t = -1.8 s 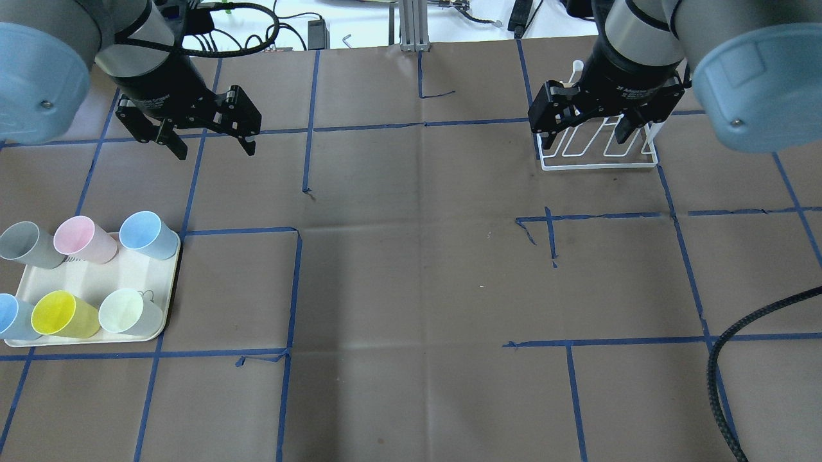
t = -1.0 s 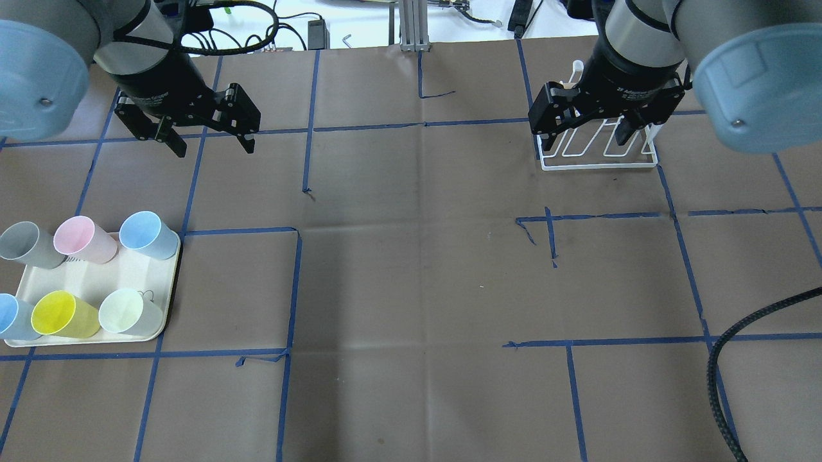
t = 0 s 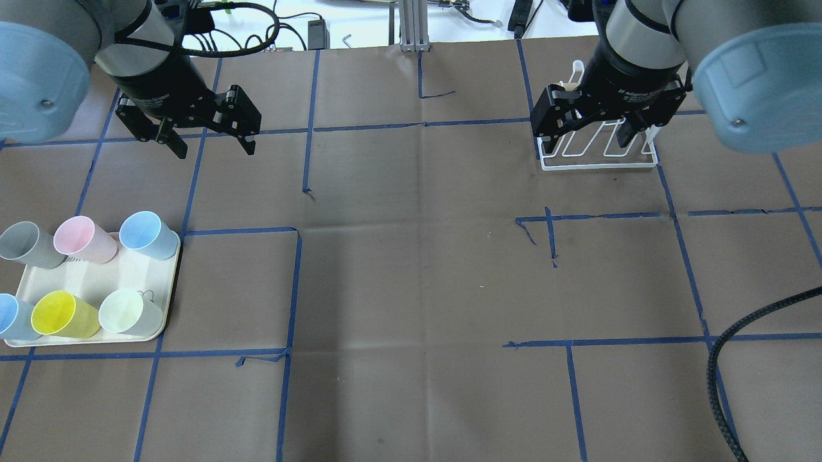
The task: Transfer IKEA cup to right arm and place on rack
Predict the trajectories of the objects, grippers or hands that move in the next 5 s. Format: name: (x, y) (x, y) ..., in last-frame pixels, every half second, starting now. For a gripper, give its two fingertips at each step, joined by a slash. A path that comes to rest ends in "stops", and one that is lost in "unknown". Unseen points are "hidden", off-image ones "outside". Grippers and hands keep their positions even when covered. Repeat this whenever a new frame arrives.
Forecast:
light blue cup: (149, 235) (149, 235) (149, 235) (149, 235) (149, 235) (149, 235) (149, 235) (149, 235) (140, 234) (121, 223) (130, 150)
robot's left gripper: (188, 154)/(250, 150) (169, 151)/(231, 148) (82, 162)/(140, 159) (68, 187)/(121, 185) (109, 211)/(156, 210) (136, 228)/(181, 226) (137, 236)/(182, 234) (140, 237)/(177, 236) (148, 238)/(153, 238) (132, 217)/(133, 217) (123, 139)/(124, 139)
robot's right gripper: (548, 148)/(615, 143) (552, 148)/(620, 143) (553, 146)/(620, 140) (550, 146)/(617, 141) (535, 123)/(600, 120) (495, 102)/(552, 107) (464, 77)/(513, 105) (451, 72)/(485, 117) (455, 75)/(476, 129) (458, 84)/(476, 136) (460, 86)/(476, 139)

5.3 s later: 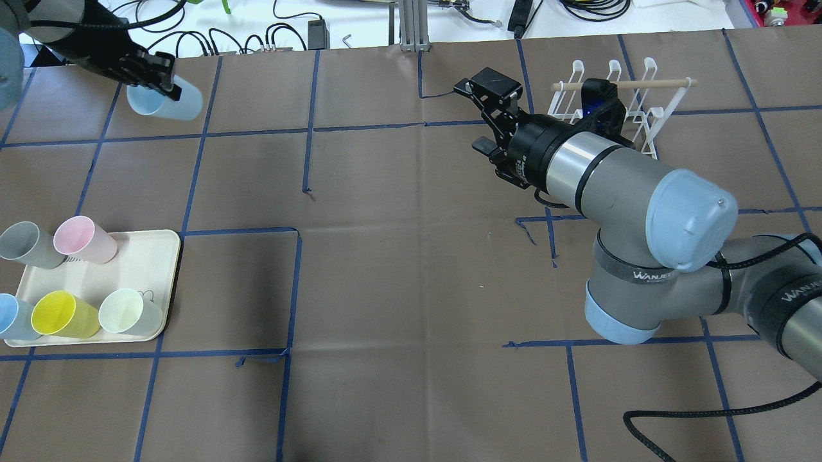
light blue cup: (164, 99) (274, 51) (340, 58) (381, 89) (410, 120) (411, 123) (411, 123) (410, 123) (408, 122) (406, 121) (414, 110)
robot's left gripper: (179, 94)/(180, 94) (275, 47)/(276, 47) (354, 61)/(354, 61) (395, 108)/(396, 108) (414, 133)/(415, 133) (415, 137)/(416, 137) (415, 137)/(416, 137) (415, 137)/(416, 137) (415, 136)/(416, 136) (409, 131)/(419, 133) (362, 120)/(398, 122)
robot's right gripper: (460, 86)/(475, 139) (459, 86)/(475, 139) (462, 90)/(477, 143) (466, 90)/(471, 148) (462, 97)/(465, 155) (442, 95)/(448, 152) (425, 88)/(432, 144) (410, 89)/(419, 142) (405, 97)/(412, 137) stops

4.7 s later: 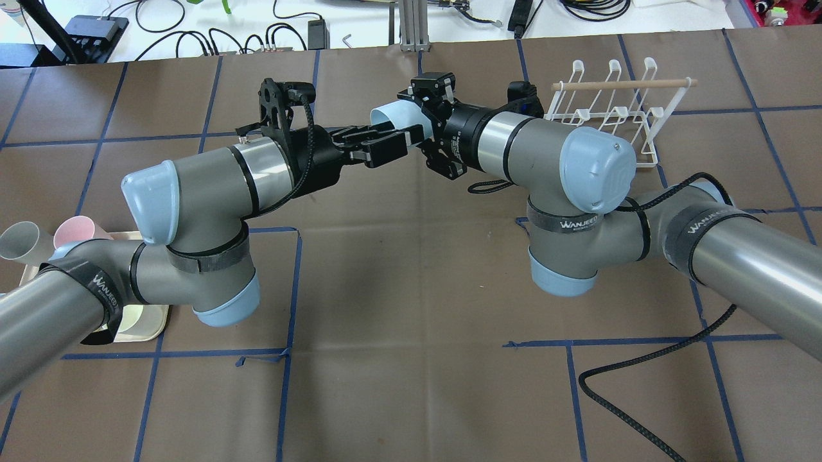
light blue cup: (405, 121) (422, 102) (435, 87) (518, 39) (568, 25) (586, 29) (588, 38) (581, 62) (572, 83) stops
robot's left gripper: (396, 127)/(420, 130) (330, 116)/(364, 113) (275, 113)/(310, 95) (241, 116)/(289, 95) (187, 135)/(250, 121) (169, 152)/(236, 146) (134, 194)/(195, 195) (52, 244)/(112, 245) (55, 275)/(113, 276) (93, 290)/(145, 292) (114, 301)/(163, 304)
robot's right gripper: (402, 95)/(410, 135) (408, 84)/(416, 124) (457, 33)/(469, 70) outside/(547, 25) outside/(608, 2) (574, 6)/(608, 10) (573, 24)/(605, 28) (569, 42)/(601, 46) (564, 41)/(608, 47) (567, 20)/(613, 27) outside

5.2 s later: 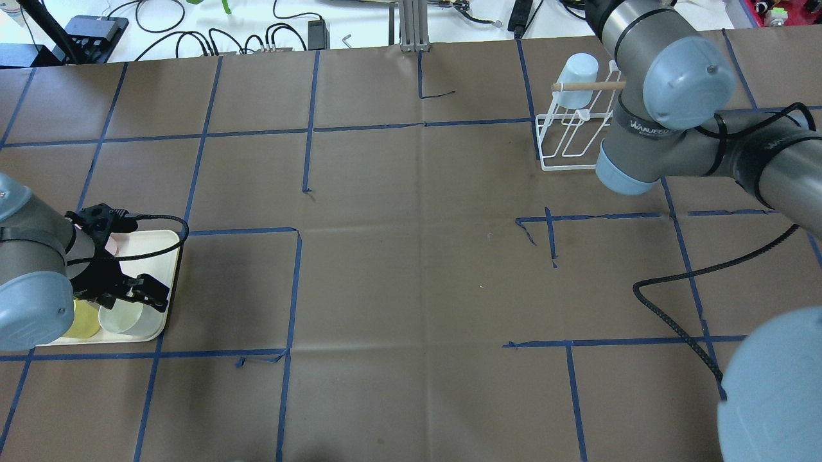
white cup: (130, 313) (129, 313) (125, 313) (121, 313) (125, 265) (140, 159) (181, 78) (265, 38) (327, 33) (366, 55) (394, 83)
robot's left gripper: (115, 305)/(163, 307) (113, 317)/(159, 317) (122, 321)/(153, 321) (133, 316)/(135, 316) (96, 267)/(98, 267) (89, 157)/(90, 158) (186, 63)/(187, 63) (270, 21)/(271, 21) (331, 44)/(332, 45) (370, 75)/(371, 75) (399, 103)/(400, 104)
robot's right gripper: outside outside outside/(533, 44) (496, 9)/(504, 69) (494, 12)/(496, 75) (498, 13)/(496, 77) (482, 24)/(482, 87) (479, 38)/(477, 101) (476, 47)/(474, 110) (459, 47)/(459, 110) (423, 38)/(426, 100)

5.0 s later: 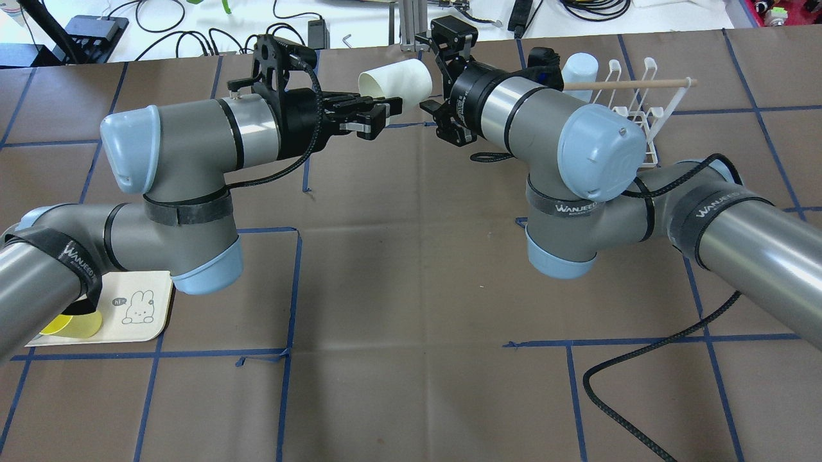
white cup: (396, 85) (393, 81) (393, 81) (393, 81) (391, 81) (390, 81) (395, 78) (435, 58) (511, 16) (609, 6) (651, 9)
robot's left gripper: (399, 103)/(400, 104) (398, 99)/(399, 99) (398, 99)/(399, 99) (398, 99)/(399, 99) (398, 98)/(399, 99) (390, 92)/(404, 95) (355, 87)/(394, 91) (283, 81)/(321, 76) (229, 76)/(275, 58) (192, 129)/(252, 118) (183, 156)/(247, 149)
robot's right gripper: (423, 38)/(425, 100) (416, 50)/(420, 111) (407, 48)/(412, 109) (393, 49)/(399, 108) (390, 54)/(396, 103) (389, 56)/(394, 99) (393, 52)/(398, 96) (448, 20)/(451, 64) outside/(536, 18) outside outside

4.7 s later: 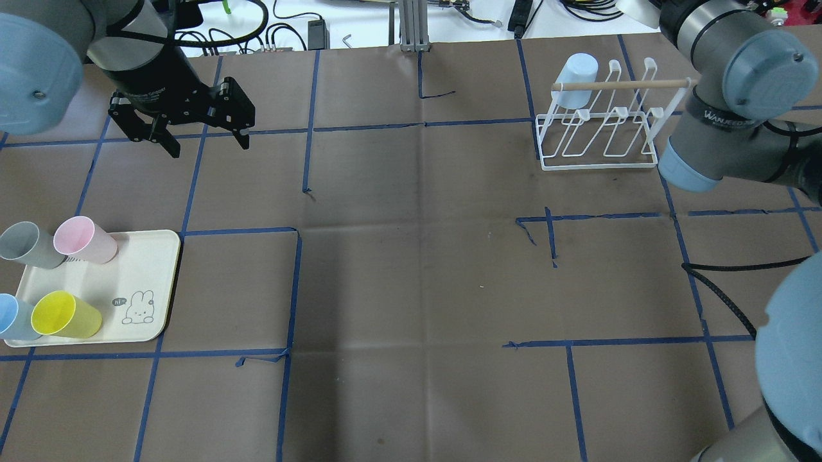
white cup: (643, 6) (657, 11) (667, 19) (667, 31) (666, 41) (654, 62) (643, 79) stops
robot's right gripper: outside outside (650, 5)/(686, 11) (652, 20)/(687, 26) (648, 32)/(683, 37) (641, 36)/(682, 42) (643, 26)/(690, 33) outside outside (569, 43)/(625, 52) (556, 83)/(616, 92)

